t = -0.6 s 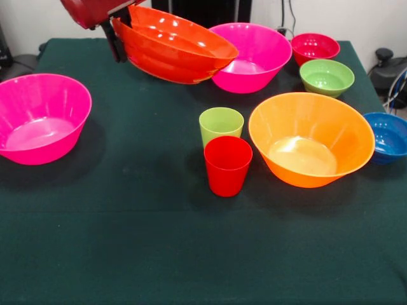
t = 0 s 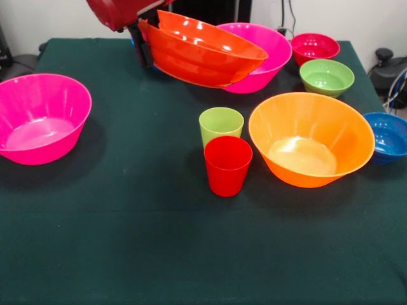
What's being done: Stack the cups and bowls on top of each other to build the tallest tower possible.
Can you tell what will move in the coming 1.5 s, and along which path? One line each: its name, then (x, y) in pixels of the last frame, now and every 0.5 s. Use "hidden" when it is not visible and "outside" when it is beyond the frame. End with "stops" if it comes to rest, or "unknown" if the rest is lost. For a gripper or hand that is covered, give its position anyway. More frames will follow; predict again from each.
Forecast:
broken red-orange bowl: (202, 50) (211, 51) stops

